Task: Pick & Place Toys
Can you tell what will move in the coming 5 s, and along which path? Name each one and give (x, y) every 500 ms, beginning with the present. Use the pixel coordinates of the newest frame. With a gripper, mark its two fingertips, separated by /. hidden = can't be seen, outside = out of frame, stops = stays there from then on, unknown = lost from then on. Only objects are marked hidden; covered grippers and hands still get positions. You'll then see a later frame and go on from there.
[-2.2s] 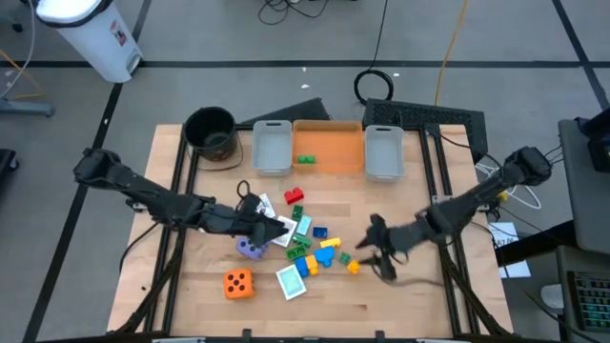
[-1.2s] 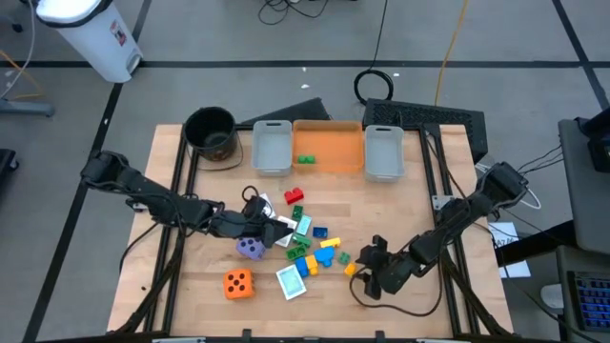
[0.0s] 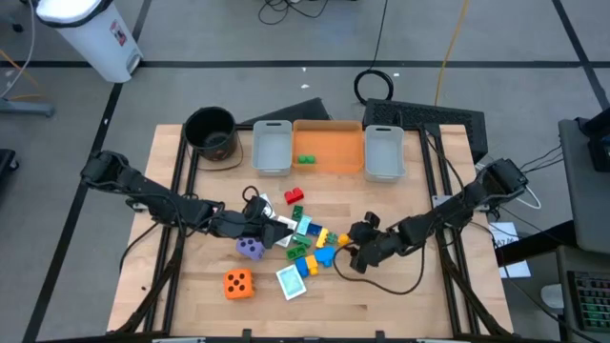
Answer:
yellow toy duck: (344, 239) (344, 238) (344, 238) (344, 238) (343, 238) (343, 232) (342, 191) (339, 134) (324, 122) (324, 127) (339, 127)
robot's left gripper: (289, 226)/(294, 232) (288, 227)/(294, 233) (288, 227)/(294, 233) (288, 227)/(294, 233) (288, 227)/(294, 233) (289, 226)/(294, 232) (291, 215)/(297, 221) (295, 189)/(301, 195) (298, 168)/(301, 175) (297, 168)/(298, 173) (293, 155)/(296, 159)
robot's right gripper: (343, 247)/(347, 236) (342, 242)/(347, 230) (341, 244)/(345, 233) (342, 242)/(345, 234) (342, 241)/(344, 236) (341, 236)/(342, 230) (343, 192)/(345, 187) (338, 136)/(341, 131) (322, 124)/(325, 120) (319, 132)/(322, 128) (338, 130)/(341, 126)

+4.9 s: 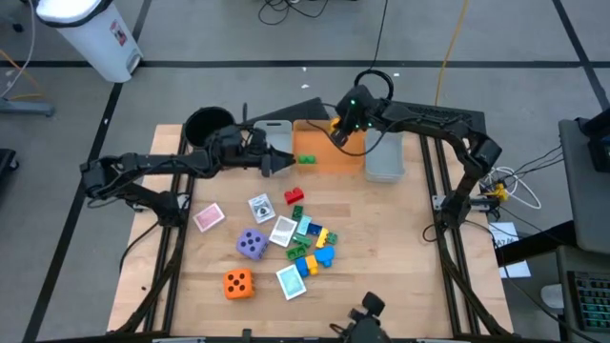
yellow toy duck: (336, 124) (348, 140) (354, 147) (352, 154) (351, 156) (353, 157) (354, 157) (354, 159) hidden (355, 159) hidden
robot's left gripper: (294, 157)/(296, 161) (292, 152)/(295, 156) (292, 152)/(295, 156) (292, 152)/(295, 156) (292, 152)/(295, 157) (292, 152)/(295, 157) (292, 152)/(295, 157) (292, 152)/(295, 157) (293, 152)/(295, 156) (295, 158)/(295, 162) (280, 185)/(281, 193)
robot's right gripper: (334, 125)/(337, 122) (344, 144)/(347, 140) (352, 149)/(354, 145) (346, 156)/(349, 152) (349, 156)/(352, 152) (351, 158)/(353, 154) (350, 159)/(354, 152) (347, 154)/(351, 146) (344, 139)/(351, 133) (327, 134)/(331, 132) (315, 184)/(318, 177)

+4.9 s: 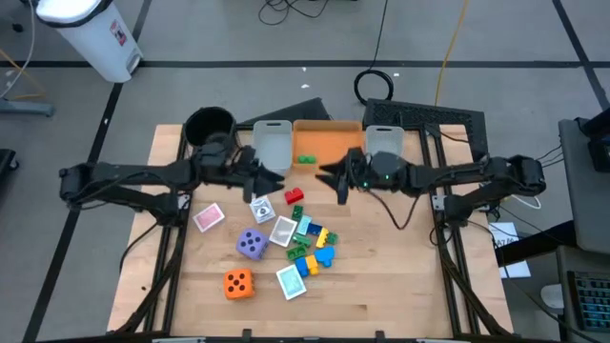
robot's left gripper: (285, 180)/(285, 187) (263, 206)/(268, 214) (256, 236)/(264, 243) (235, 236)/(245, 243) (232, 240)/(243, 246) (237, 239)/(247, 246) (246, 234)/(255, 241) (247, 231)/(256, 238) (252, 234)/(257, 238) stops
robot's right gripper: (316, 175)/(319, 168) (321, 214)/(323, 204) (333, 237)/(335, 227) (333, 245)/(335, 235) (324, 235)/(325, 225) (322, 225)/(324, 215) stops

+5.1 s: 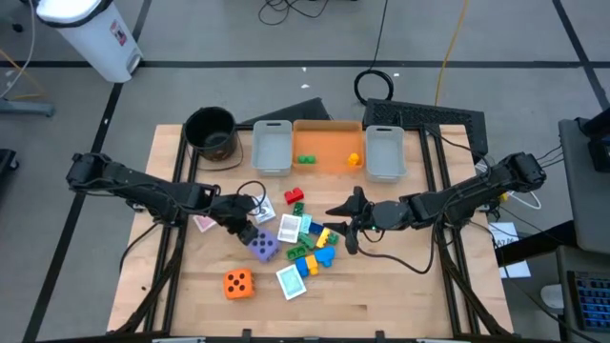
robot's left gripper: (254, 239)/(254, 239) (256, 239)/(256, 239) (258, 231)/(258, 231) (257, 227)/(257, 227) (255, 218)/(260, 221) (252, 218)/(262, 223) (248, 227)/(258, 231) (240, 228)/(251, 233) (241, 229)/(249, 229) (243, 233)/(251, 234) (251, 237)/(259, 238)

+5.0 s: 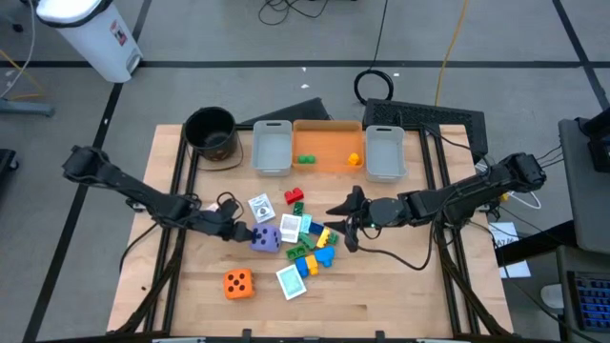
purple die: (266, 239) (269, 240) (270, 240) (270, 240) (270, 240) (270, 240) (274, 241) (274, 241) (275, 241) (279, 237) (283, 232)
robot's left gripper: (251, 237)/(259, 238) (258, 239)/(265, 241) (258, 240)/(266, 241) (257, 240)/(268, 241) (258, 236)/(269, 237) (258, 239)/(269, 241) (262, 241)/(273, 242) (263, 241)/(272, 242) (264, 241)/(270, 242) (266, 243)/(271, 244) (271, 239)/(275, 240)

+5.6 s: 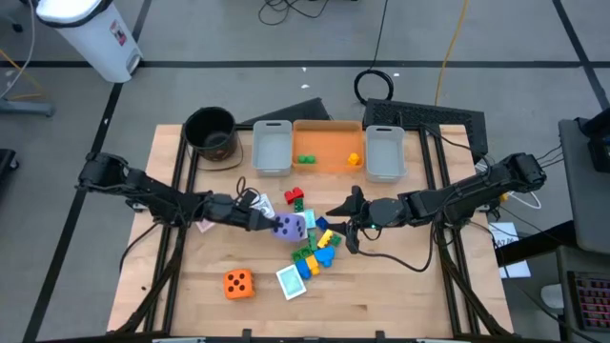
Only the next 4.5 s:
purple die: (289, 227) (287, 207) (285, 187) (283, 167) (281, 148) (278, 132) (277, 131) (276, 138) stops
robot's left gripper: (278, 226)/(280, 226) (278, 223)/(280, 223) (280, 210)/(282, 209) (271, 165)/(272, 163) (254, 132)/(259, 131) (269, 129)/(273, 128) (265, 126)/(268, 126) (270, 129)/(272, 129) (270, 128)/(272, 128) (289, 108)/(290, 107)
robot's right gripper: (324, 225)/(326, 215) (325, 225)/(327, 215) (325, 225)/(327, 215) (325, 225)/(327, 215) (326, 224)/(328, 214) (325, 221)/(327, 211) (326, 218)/(328, 209) (325, 210)/(328, 201) stops

